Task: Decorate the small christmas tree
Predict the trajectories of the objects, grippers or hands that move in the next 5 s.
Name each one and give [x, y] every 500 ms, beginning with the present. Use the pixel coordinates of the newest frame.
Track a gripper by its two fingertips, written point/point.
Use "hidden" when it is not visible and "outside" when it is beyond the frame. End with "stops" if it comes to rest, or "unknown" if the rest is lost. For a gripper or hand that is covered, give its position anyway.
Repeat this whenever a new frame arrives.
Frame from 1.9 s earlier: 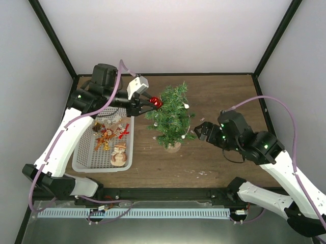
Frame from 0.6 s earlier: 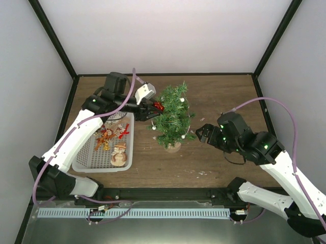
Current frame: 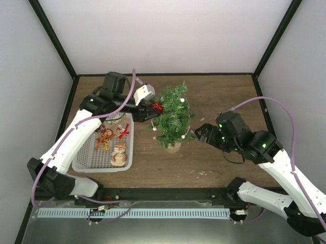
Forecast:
red gift box ornament: [157, 107] [157, 107] [157, 106] [157, 106] [155, 107] [136, 126] [107, 152] [95, 161] [95, 162] [95, 163] [97, 155]
robot's left gripper: [158, 106]/[160, 115] [157, 104]/[160, 113] [158, 104]/[161, 113] [163, 104]/[166, 113] [163, 103]/[165, 112] [160, 98]/[164, 108] [133, 93]/[137, 101] [114, 126]/[118, 133] [94, 147]/[98, 155] [89, 156]/[96, 162] [90, 161]/[99, 166]
robot's right gripper: [198, 132]/[215, 139] [197, 131]/[214, 138] [197, 131]/[214, 138] [198, 132]/[216, 140] [199, 132]/[216, 140] [198, 133]/[215, 140] [199, 133]/[216, 141] [198, 140]/[216, 147] [196, 146]/[213, 153] [195, 151]/[213, 157] [196, 152]/[214, 157]

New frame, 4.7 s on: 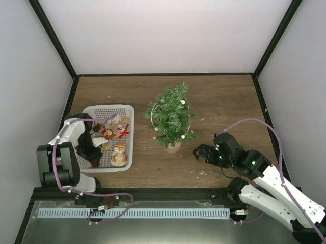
red gift box ornament: [95, 163] [98, 148] [100, 133] [114, 110] [139, 103] [157, 106] [163, 108] stops
robot's left gripper: [89, 160]/[97, 165] [95, 158]/[100, 162] [94, 138]/[98, 141] [109, 108]/[113, 112] [136, 99]/[139, 105] [155, 104]/[157, 111] [161, 107]/[162, 113] [162, 109]/[164, 115] [161, 109]/[163, 115] [161, 108]/[163, 116] [159, 105]/[163, 117]
robot's right gripper: [195, 152]/[213, 157] [197, 152]/[215, 157] [197, 153]/[215, 158] [198, 147]/[218, 152] [198, 144]/[217, 150] [198, 144]/[217, 151] stops

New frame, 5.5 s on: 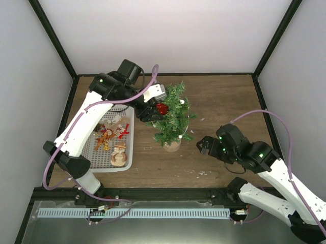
robot's left gripper: [158, 106]/[162, 119] [156, 104]/[160, 118] [149, 105]/[153, 118] [148, 104]/[151, 111] [156, 102]/[159, 108] [158, 103]/[160, 110] [153, 99]/[157, 108] [144, 94]/[149, 103] [112, 118]/[120, 123] [110, 126]/[116, 131] [107, 136]/[112, 142]

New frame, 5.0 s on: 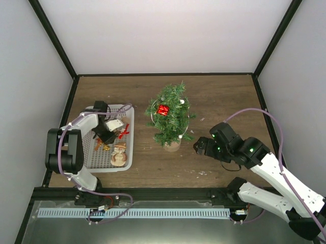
small gold sprig ornament: hidden hidden hidden [106, 126] [118, 115] [135, 109] hidden hidden hidden hidden hidden
robot's left gripper: [107, 136]/[112, 142] [108, 136]/[109, 137] [107, 132]/[107, 132] [108, 120]/[108, 120] [127, 107]/[127, 107] [152, 122]/[152, 122] [159, 133]/[159, 133] [168, 132]/[168, 132] [169, 136]/[169, 136] [173, 135]/[173, 135] [173, 128]/[173, 137]
robot's right gripper: [196, 146]/[216, 153] [194, 146]/[214, 152] [194, 146]/[213, 152] [200, 136]/[220, 143] [206, 126]/[226, 132] [203, 129]/[221, 135] [202, 130]/[220, 138] [206, 132]/[223, 140] [207, 133]/[224, 141] [209, 135]/[225, 143] [208, 137]/[225, 145]

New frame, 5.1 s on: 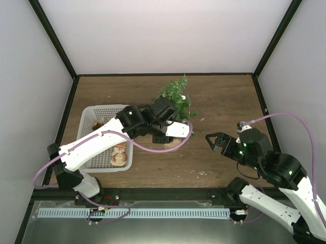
red gift box ornament: hidden hidden [162, 109] [162, 109] [162, 109] [162, 109] [162, 109] [164, 108] [167, 100] [165, 92] [164, 89]
small christmas tree: [173, 113] [171, 116] [171, 116] [171, 116] [171, 116] [171, 116] [171, 116] [173, 115] [176, 110] [175, 105] [175, 101]
small gold sprig ornament: hidden hidden hidden [164, 137] [164, 137] [164, 137] [164, 137] [167, 136] [166, 130] [160, 120] [158, 114]
robot's left gripper: [173, 128]/[173, 137] [170, 129]/[169, 138] [165, 132]/[164, 143] [154, 125]/[155, 136] [135, 114]/[139, 125] [134, 117]/[137, 127] [134, 118]/[137, 128] [132, 117]/[136, 126] [115, 97]/[122, 103] [102, 87]/[110, 91] [106, 88]/[113, 91]
robot's right gripper: [208, 136]/[225, 145] [207, 136]/[224, 144] [206, 136]/[223, 144] [203, 127]/[219, 130] [175, 96]/[192, 87] [171, 99]/[185, 88] [169, 94]/[174, 90] [172, 90]/[173, 89] [179, 80]/[180, 80] [178, 75]/[179, 75] [175, 71]/[176, 71]

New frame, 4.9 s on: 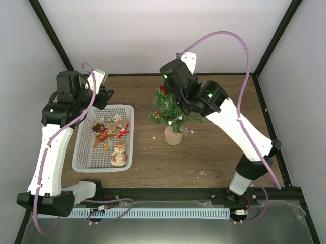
red gift box ornament: [164, 89] hidden hidden hidden hidden hidden [167, 80] stops
small christmas tree: [174, 102] [178, 97] [178, 95] [177, 95] stops
small gold sprig ornament: [157, 116] [161, 107] [160, 102] [159, 103] stops
clear plastic battery box: [184, 130] [190, 124] stops
robot's left gripper: [106, 88]/[113, 91] [107, 89]/[114, 92] [107, 90]/[114, 93] [107, 92]/[114, 95] [107, 92]/[115, 96] [108, 94]/[116, 98] [110, 97]/[119, 102] [99, 99]/[109, 102] [98, 113]/[106, 114] [98, 120]/[104, 121] [103, 129]/[109, 130]
robot's right gripper: [176, 73]/[177, 73] [179, 66]/[180, 67] [180, 66]/[181, 67] [179, 68]/[181, 69] [171, 67]/[187, 74] [168, 72]/[193, 79] [174, 95]/[198, 92] [196, 119]/[216, 117] [190, 141]/[208, 143] [191, 140]/[210, 142] [193, 137]/[212, 138]

